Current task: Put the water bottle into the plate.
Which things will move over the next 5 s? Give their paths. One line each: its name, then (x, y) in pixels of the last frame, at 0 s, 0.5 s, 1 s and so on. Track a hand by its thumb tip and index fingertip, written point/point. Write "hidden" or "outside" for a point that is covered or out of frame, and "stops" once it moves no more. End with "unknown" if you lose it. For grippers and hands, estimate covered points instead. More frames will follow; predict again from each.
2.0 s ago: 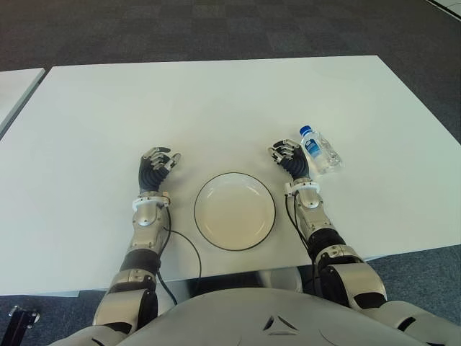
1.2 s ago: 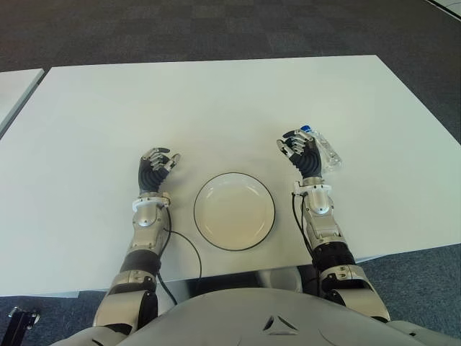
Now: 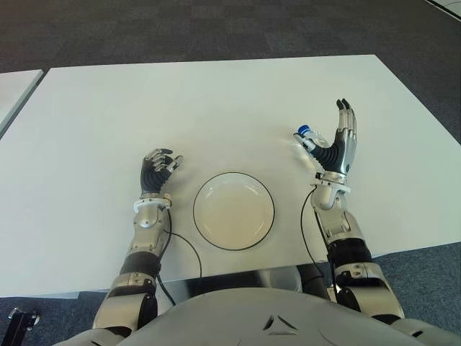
right robot hand: (294, 135)/(343, 99) (294, 125)/(333, 107) (289, 128)/(323, 113) (285, 129)/(314, 117) (287, 131)/(315, 119) (288, 133)/(317, 120) (290, 137)/(318, 123) (292, 140)/(319, 126) (294, 145)/(319, 128) (295, 150)/(319, 128) (296, 153)/(319, 128)

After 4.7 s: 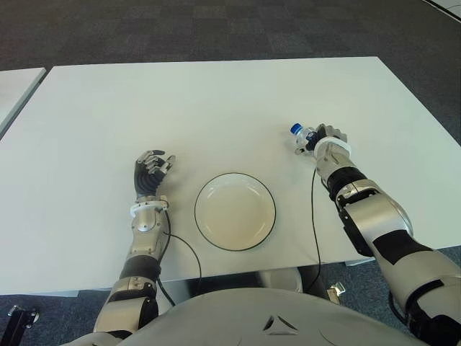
clear water bottle with blue cap: (316, 144) (316, 145) (314, 145) (310, 144) (305, 142) (296, 140) (277, 138) (250, 147) (238, 177) (237, 188) (236, 199)
right robot hand: (296, 152)/(318, 128) (297, 153)/(319, 128) (295, 153)/(317, 128) (289, 150)/(313, 128) (284, 148)/(309, 128) (273, 145)/(302, 123) (252, 145)/(285, 114) (229, 167)/(250, 122) (225, 205)/(220, 156) (229, 215)/(220, 169) (233, 226)/(220, 181)

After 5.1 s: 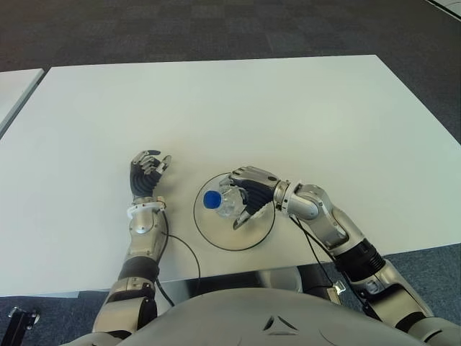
clear water bottle with blue cap: (236, 201) (237, 203) (238, 205) (239, 213) (239, 217) stops
right robot hand: (234, 228)/(220, 183) (235, 229)/(219, 186) (236, 230)/(218, 189) (242, 236)/(211, 194) (233, 237)/(206, 192) (226, 234)/(203, 188) (221, 229)/(201, 184) (224, 218)/(209, 172) (237, 196)/(231, 149) (250, 174)/(253, 126) (262, 159)/(276, 118)

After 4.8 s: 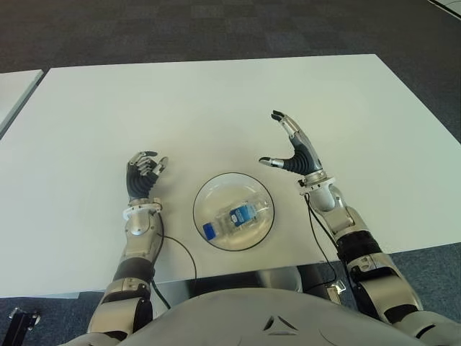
right robot hand: (259, 160)/(272, 115) (267, 157)/(284, 122) (273, 154)/(293, 129) (279, 146)/(292, 135) (284, 142)/(292, 140) (284, 144)/(289, 143) (280, 145)/(285, 144) (276, 147)/(282, 144) (272, 149)/(279, 143) (274, 149)/(282, 144) (276, 150)/(284, 145)

